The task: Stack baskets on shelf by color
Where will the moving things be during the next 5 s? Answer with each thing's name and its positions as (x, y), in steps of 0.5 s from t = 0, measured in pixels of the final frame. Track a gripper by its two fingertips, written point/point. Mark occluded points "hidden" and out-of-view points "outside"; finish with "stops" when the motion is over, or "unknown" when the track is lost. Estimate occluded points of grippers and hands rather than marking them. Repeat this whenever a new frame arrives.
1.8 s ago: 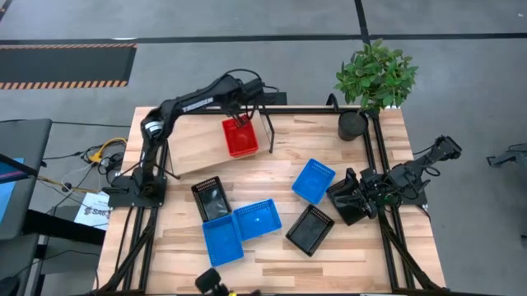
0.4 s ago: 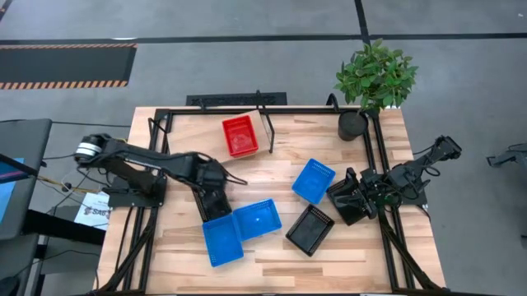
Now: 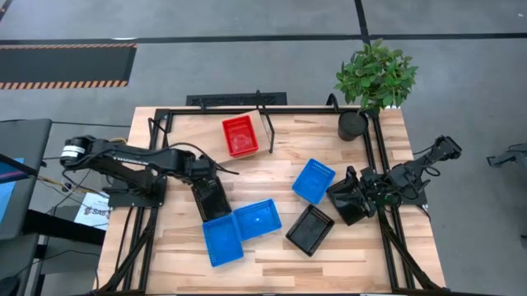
red plastic basket: (240, 136) (240, 136) (240, 136) (240, 136) (241, 135) (246, 133) (250, 131) stops
black plastic basket: (211, 199) (211, 199) (214, 186) (213, 163) (208, 148) (213, 142) (217, 137) stops
robot's left gripper: (200, 175)/(205, 184) (204, 180)/(207, 186) (208, 176)/(208, 176) (206, 142)/(206, 142) (205, 133)/(205, 133) (217, 121)/(217, 121) (215, 123)/(215, 123) (216, 123)/(217, 125) (219, 120)/(221, 126) (272, 147)/(274, 155) (287, 184)/(293, 190)

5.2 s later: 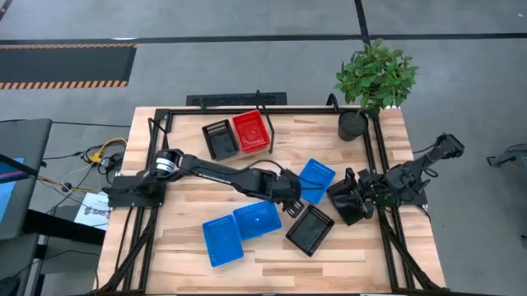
black plastic basket: (310, 230) (310, 230) (310, 230) (310, 230) (310, 230) (309, 231) (308, 232) (308, 233) (306, 232) (301, 229) (263, 155)
robot's left gripper: (289, 193)/(295, 199) (296, 205)/(301, 211) (298, 210)/(303, 216) (297, 211)/(303, 217) (299, 214)/(302, 219) (299, 216)/(300, 216) (297, 215)/(301, 220) (297, 217)/(299, 221) (298, 219)/(299, 219) (297, 213)/(297, 213) (247, 149)/(247, 149)

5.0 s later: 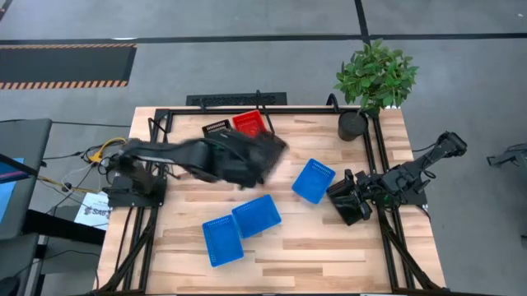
black plastic basket: (263, 155) (219, 120) (218, 129) (218, 133) (218, 136) (220, 136) stops
black plastic basket: (349, 201) (349, 201) (349, 201) (349, 201) (349, 201) (349, 201) (349, 201) (349, 201) (349, 201) (349, 201) (333, 205)
robot's left gripper: (247, 149)/(247, 149) (205, 123)/(205, 123) (205, 136)/(205, 136) (204, 135)/(204, 135) (204, 138)/(204, 138) (208, 136)/(208, 136) (206, 137)/(210, 135) (230, 129)/(234, 128) (246, 145)/(249, 146) (247, 150)/(250, 152) (245, 155)/(248, 157)
robot's right gripper: (333, 203)/(330, 197) (333, 202)/(330, 196) (333, 202)/(330, 196) (333, 202)/(330, 196) (333, 202)/(330, 196) (333, 202)/(330, 196) (333, 202)/(330, 196) (333, 202)/(330, 197) (338, 200)/(336, 195) (337, 200)/(341, 198) (312, 201)/(315, 199)

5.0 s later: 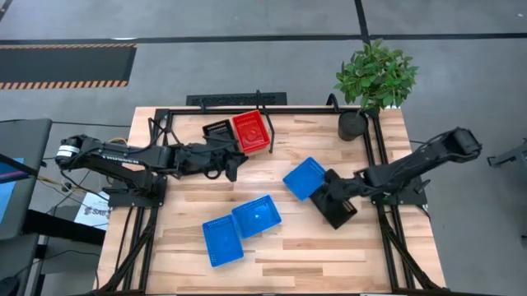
black plastic basket: (333, 205) (321, 204) (321, 204) (312, 209) (302, 213) (296, 216) (295, 216) (290, 211) (269, 182) (249, 154) (231, 132)
blue plastic basket: (256, 216) (256, 216) (256, 216) (256, 216) (255, 216) (255, 217) (254, 217) (252, 218) (250, 216) (248, 214) (246, 212)
robot's left gripper: (245, 155)/(248, 157) (245, 157)/(248, 160) (246, 160)/(249, 164) (245, 160)/(249, 166) (251, 169)/(256, 174) (272, 188)/(279, 195) (278, 200)/(285, 208) (279, 206)/(282, 209) (284, 207)/(284, 207) (254, 161)/(254, 161) (213, 117)/(213, 117)
robot's right gripper: (312, 201)/(315, 199) (288, 198)/(290, 194) (324, 204)/(327, 199) (296, 220)/(297, 214) (299, 206)/(301, 200) (326, 205)/(329, 200) stops

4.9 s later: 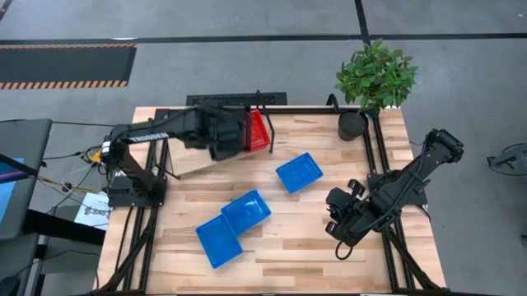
black plastic basket: (232, 132) (227, 133) (222, 135) stops
robot's left gripper: (218, 121)/(218, 121) (207, 118)/(207, 118) (206, 131)/(206, 131) (205, 135)/(205, 135) (204, 136)/(206, 135) (208, 136)/(212, 135) (216, 159)/(221, 161) (213, 200)/(216, 205) (207, 211)/(213, 223) (205, 214)/(209, 225) (209, 216)/(211, 220)

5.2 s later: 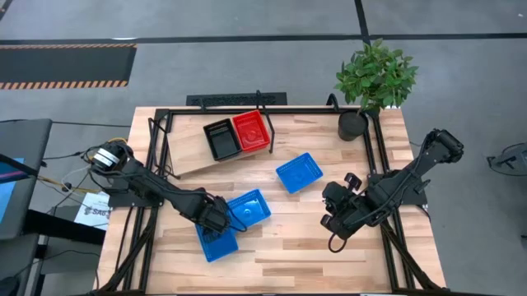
blue plastic basket: (216, 236) (210, 235) (201, 220) (199, 192) (198, 170) (197, 158) (195, 149) (193, 146) stops
robot's left gripper: (209, 218)/(209, 218) (206, 218)/(206, 218) (195, 201)/(195, 201) (194, 173)/(194, 173) (192, 153)/(192, 153) (188, 141)/(188, 141) (189, 132)/(189, 132) (188, 130)/(188, 130) stops

